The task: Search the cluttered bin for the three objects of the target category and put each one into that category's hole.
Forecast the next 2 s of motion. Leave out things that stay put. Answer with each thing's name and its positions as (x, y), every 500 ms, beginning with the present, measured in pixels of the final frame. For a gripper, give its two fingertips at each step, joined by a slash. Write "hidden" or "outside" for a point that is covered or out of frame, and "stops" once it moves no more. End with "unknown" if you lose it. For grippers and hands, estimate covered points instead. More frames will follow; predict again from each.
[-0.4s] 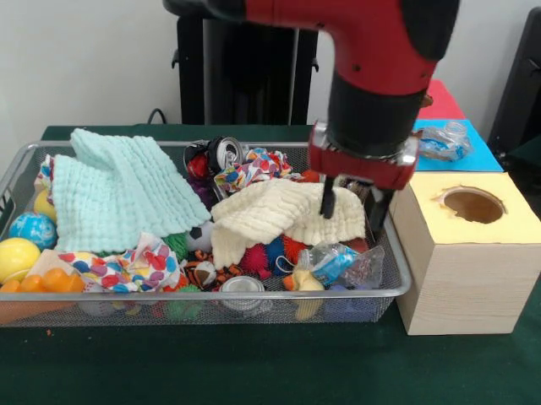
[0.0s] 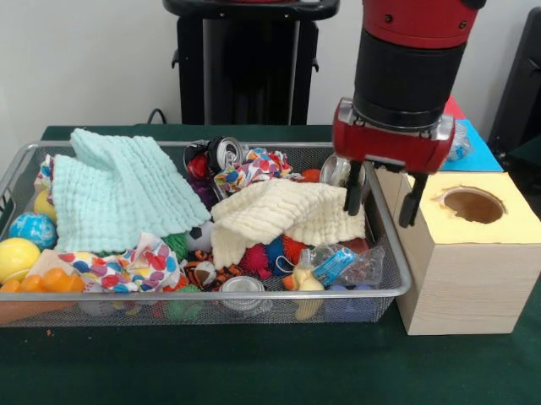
red robot gripper with black fingers: (351, 213)/(406, 225) (302, 240)/(355, 255) (296, 237)/(344, 251) (279, 244)/(324, 258) (306, 240)/(350, 253)

